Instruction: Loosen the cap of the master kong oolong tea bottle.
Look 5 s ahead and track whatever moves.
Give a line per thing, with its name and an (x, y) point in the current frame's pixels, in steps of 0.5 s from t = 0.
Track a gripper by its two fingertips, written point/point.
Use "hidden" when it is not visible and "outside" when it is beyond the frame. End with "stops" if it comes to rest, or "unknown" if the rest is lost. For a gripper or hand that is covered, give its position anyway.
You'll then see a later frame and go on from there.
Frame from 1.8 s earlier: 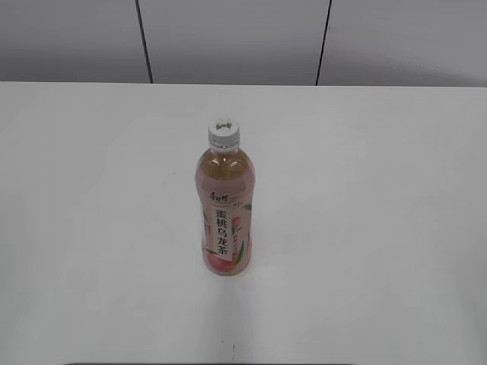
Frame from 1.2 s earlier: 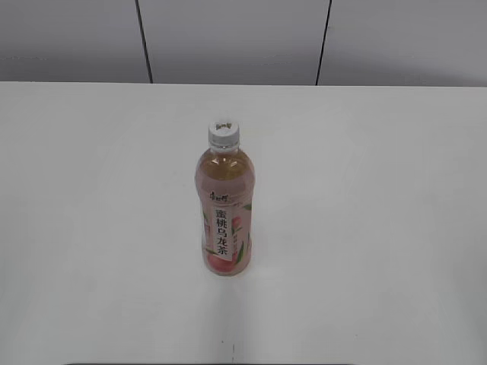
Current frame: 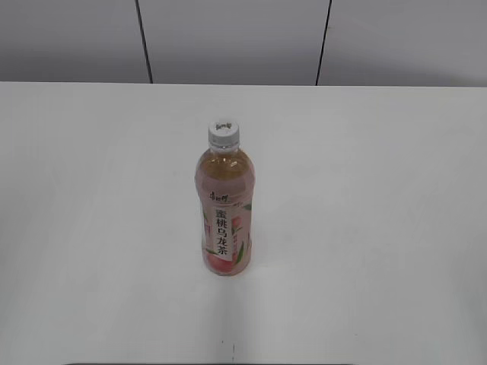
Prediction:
robot's left gripper: outside outside outside (73, 54)/(93, 58) (136, 111)/(155, 138) (162, 141)/(174, 172) (211, 143)/(226, 175) (235, 163)/(253, 190) (245, 167)/(261, 193) stops

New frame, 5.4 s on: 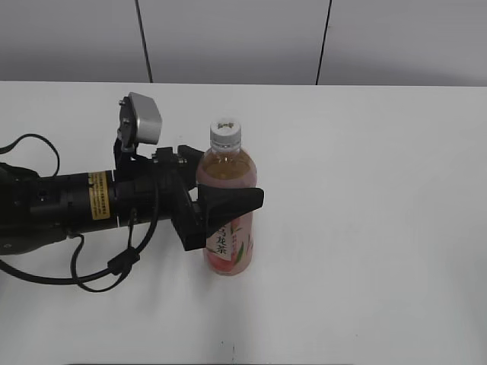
robot's right gripper: outside outside outside (388, 22)/(418, 14) (241, 61)/(275, 53) (207, 124)/(240, 114) (213, 133)/(241, 123) (214, 135)/(236, 125) (224, 141)/(225, 120) (233, 140)/(214, 122) (235, 136)/(208, 126)

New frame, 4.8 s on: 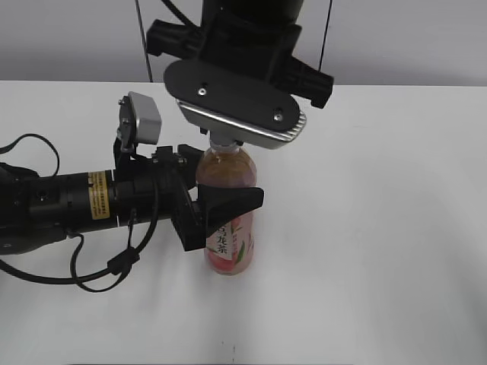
white bottle cap: (224, 131) (226, 131) (226, 131) (226, 131) (226, 131) (226, 133) (225, 134) (226, 134) (227, 133) (236, 115) (315, 117)
robot's right gripper: (235, 135)/(208, 127) (239, 150)/(202, 111) (196, 106)/(217, 63) (184, 109)/(238, 93) (204, 139)/(247, 125) (217, 145)/(239, 135) (228, 149)/(229, 127) (239, 142)/(215, 128) (238, 133)/(211, 128) (242, 111)/(213, 105) (326, 108)/(309, 90)

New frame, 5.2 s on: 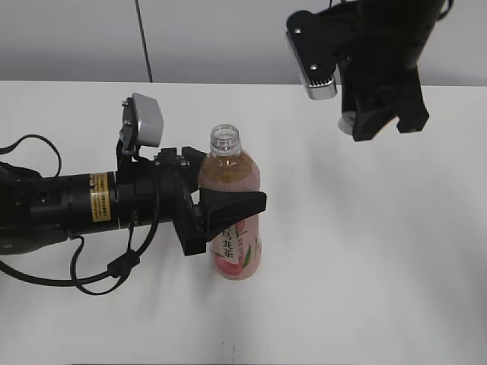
white bottle cap: (352, 122) (359, 195) (363, 239) stops
robot's left gripper: (250, 172)/(263, 195) (250, 172)/(263, 195) (250, 172)/(263, 195) (249, 171)/(264, 198) (247, 145)/(264, 176) (241, 101)/(260, 132) (222, 70)/(245, 98) (173, 52)/(203, 89) (60, 117)/(106, 112) (58, 186)/(103, 203) outside
robot's right gripper: (359, 133)/(348, 115) (382, 250)/(386, 236) (362, 257)/(380, 237) (377, 227)/(411, 210) (463, 280)/outside outside outside outside stops

